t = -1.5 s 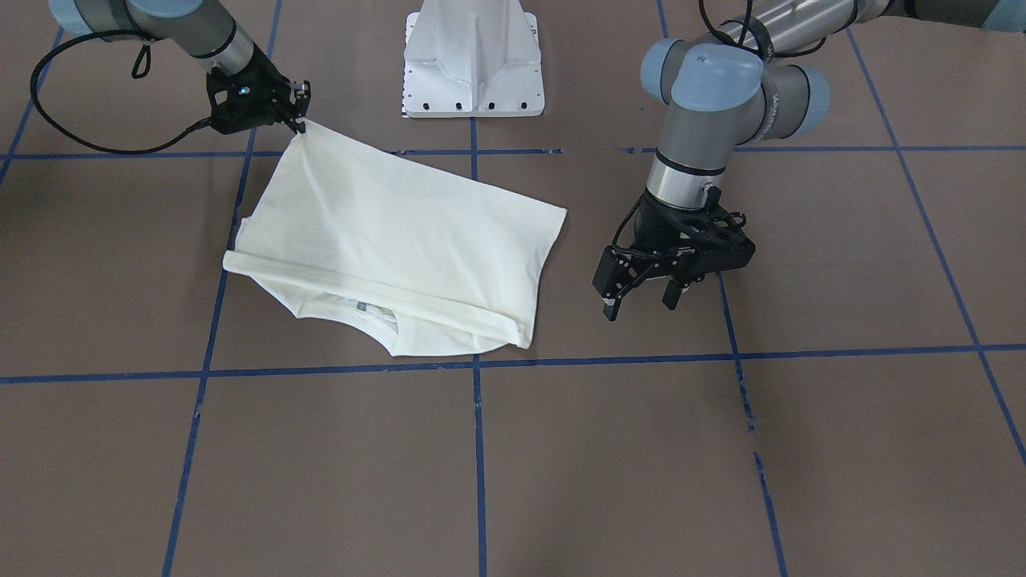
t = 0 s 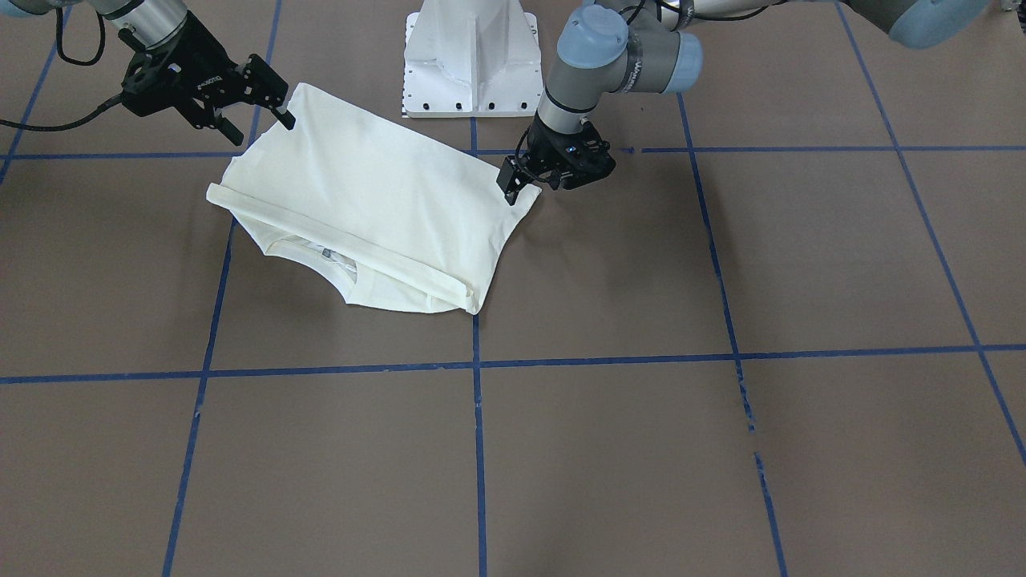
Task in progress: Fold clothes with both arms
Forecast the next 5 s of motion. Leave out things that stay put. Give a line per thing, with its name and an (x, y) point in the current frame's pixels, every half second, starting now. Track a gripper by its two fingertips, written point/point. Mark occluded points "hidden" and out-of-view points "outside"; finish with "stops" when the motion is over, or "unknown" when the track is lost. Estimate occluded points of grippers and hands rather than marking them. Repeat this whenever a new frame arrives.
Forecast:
cream T-shirt: (375, 207) (375, 207) (375, 207) (410, 241) (451, 282) (479, 309) (481, 313) stops
robot's left gripper: (550, 187)/(510, 201) (541, 186)/(514, 197) (525, 186)/(525, 186) (553, 235)/(552, 235) (596, 344)/(595, 344) (583, 422)/(583, 423) (595, 431)/(579, 437) (642, 390)/(591, 402) (665, 300)/(605, 307) (670, 260)/(610, 264) (672, 260)/(613, 265)
robot's right gripper: (292, 131)/(244, 146) (291, 139)/(243, 153) (289, 140)/(241, 154) (288, 141)/(240, 155) (288, 143)/(240, 157) (289, 147)/(241, 160) (304, 154)/(256, 168) (332, 183)/(281, 192) (409, 196)/(353, 200) (437, 184)/(384, 184) (432, 191)/(381, 189)

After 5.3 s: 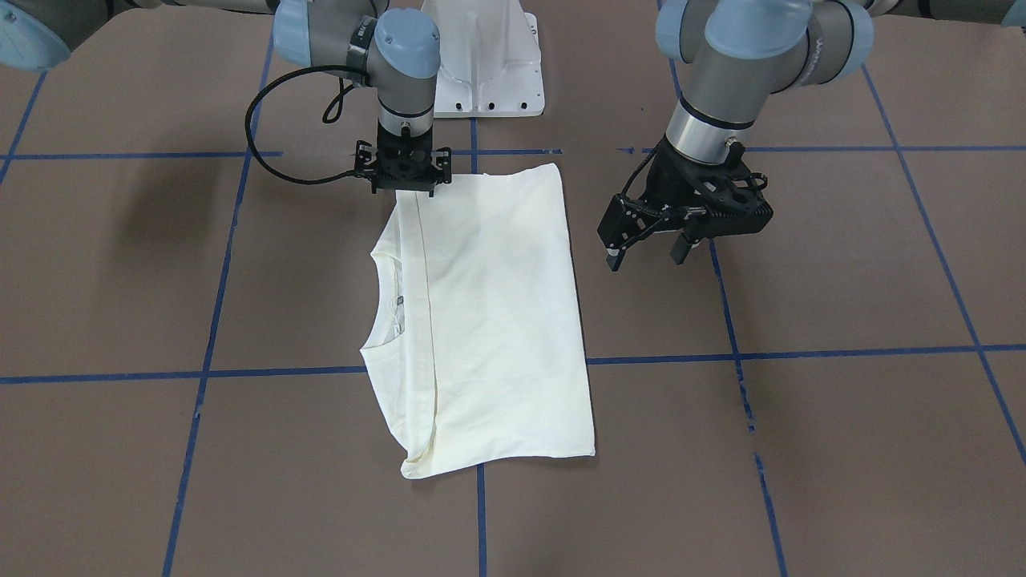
robot's right gripper: (428, 195)/(376, 192) (421, 200)/(370, 197) (416, 204)/(364, 199) (407, 208)/(355, 203) (382, 220)/(328, 212) (376, 220)/(320, 213) (410, 214)/(353, 213) (414, 225)/(359, 224) (410, 226)/(356, 225) (404, 226)/(350, 224) (373, 244)/(319, 239)

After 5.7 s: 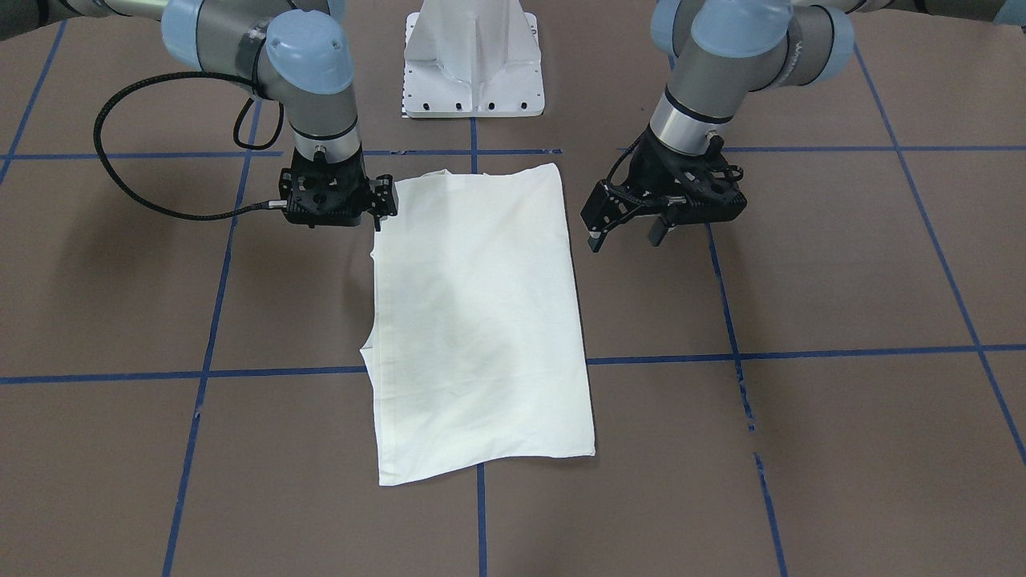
robot's left gripper: (651, 245)/(596, 249) (577, 189)/(535, 201) (564, 165)/(527, 183) (564, 166)/(532, 183) (556, 172)/(539, 181) (547, 178)/(546, 179) (544, 174)/(543, 174) stops
robot's right gripper: (376, 229)/(316, 226) (389, 202)/(328, 203) (395, 199)/(335, 202) (396, 199)/(335, 202) (396, 199)/(335, 202) (396, 198)/(335, 202) (413, 185)/(356, 181) (444, 178)/(396, 165) (445, 198)/(402, 182) (437, 202)/(395, 184) (434, 202)/(391, 184)

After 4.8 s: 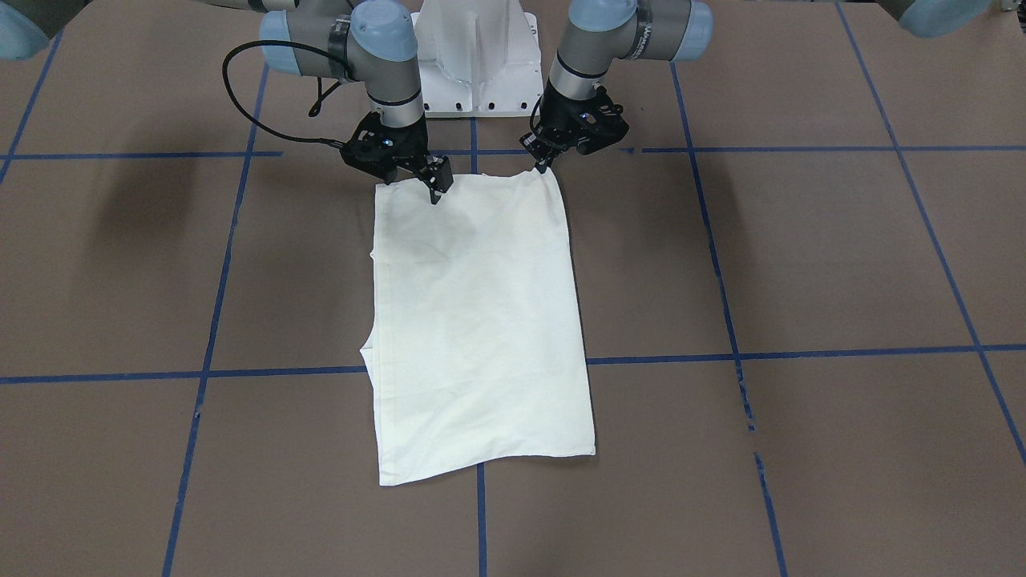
cream T-shirt: (478, 324) (478, 324) (478, 324) (478, 323) (478, 321) (483, 304) (489, 287) (495, 277) (502, 303) (506, 321) (502, 321)
robot's left gripper: (542, 171)/(540, 171) (542, 171)/(541, 171) (542, 171)/(541, 172) (542, 171)/(541, 172) (542, 166)/(541, 166) (540, 118)/(539, 119) (537, 98)/(536, 98) (557, 143)/(556, 143) (575, 241)/(574, 241) (609, 314)/(604, 315) (627, 319)/(588, 329)
robot's right gripper: (435, 202)/(392, 184) (431, 202)/(397, 187) (420, 192)/(411, 188) (417, 190)/(414, 189) (417, 187)/(414, 186) (421, 147)/(419, 147) (422, 149)/(419, 148) (430, 201)/(428, 201) (443, 278)/(441, 277) (453, 360)/(448, 358) (460, 382)/(419, 367)

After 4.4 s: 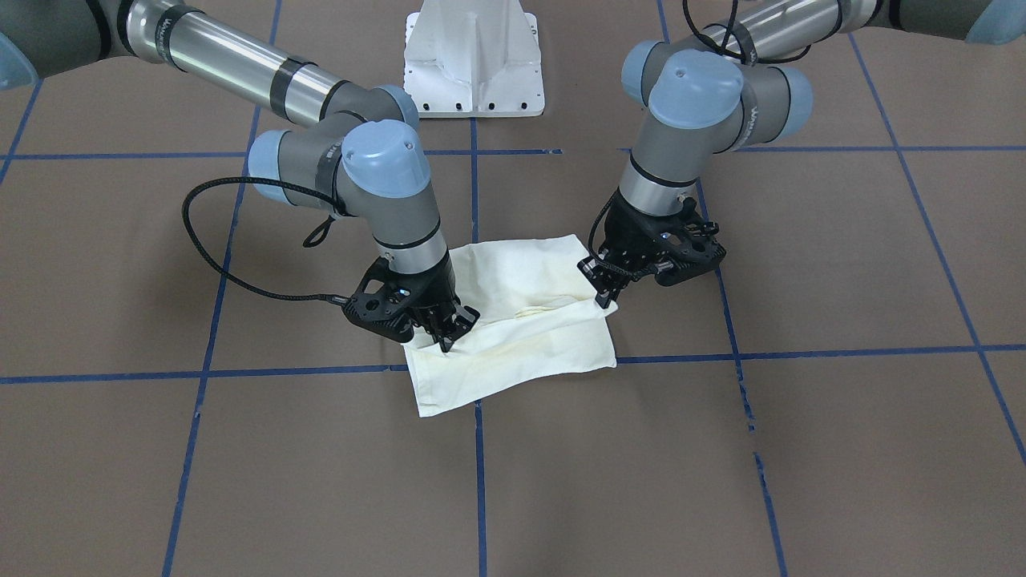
cream T-shirt: (507, 321) (503, 321) (500, 321) (497, 321) (497, 315) (497, 310) (497, 304) stops
robot's left gripper: (604, 303)/(602, 304) (617, 321)/(592, 329) (637, 313)/(590, 316) (606, 312)/(568, 309) (565, 290)/(528, 284) (561, 252)/(524, 241) (546, 215)/(511, 202) (536, 189)/(502, 175) (603, 199)/(570, 181) (774, 254)/(734, 235) (937, 282)/(878, 269)
robot's right gripper: (447, 349)/(443, 348) (462, 376)/(435, 367) (428, 395)/(369, 375) (369, 391)/(302, 373) (351, 388)/(283, 370) (347, 384)/(278, 365) (345, 385)/(276, 367) (338, 385)/(269, 367) (308, 356)/(238, 345) (212, 341)/(137, 339) (54, 317)/outside

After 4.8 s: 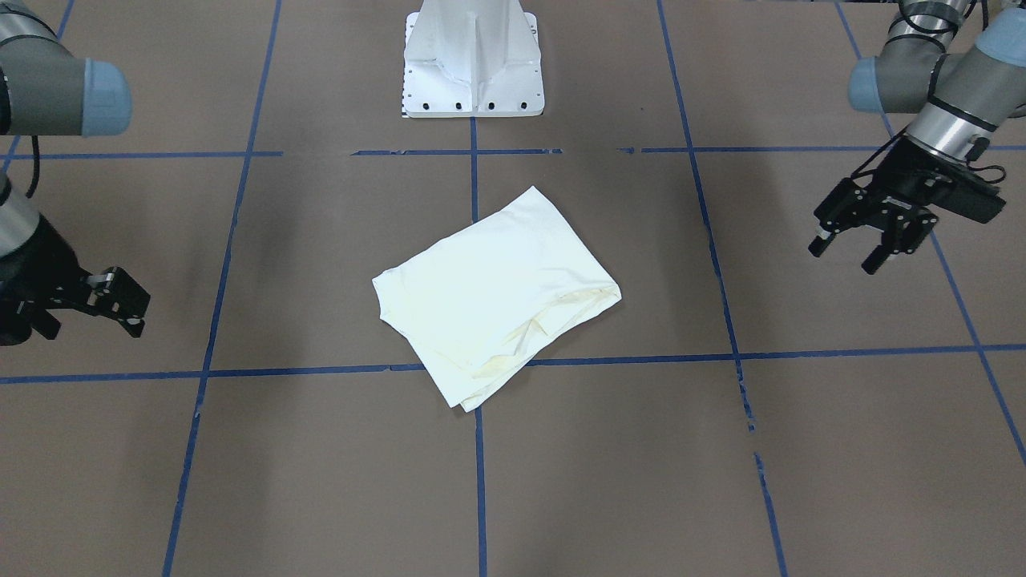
robot's left gripper: (863, 272)/(813, 256) (1017, 281)/(947, 270) outside outside outside outside outside stops
robot's right gripper: (136, 332)/(57, 334) outside outside outside outside outside outside outside stops

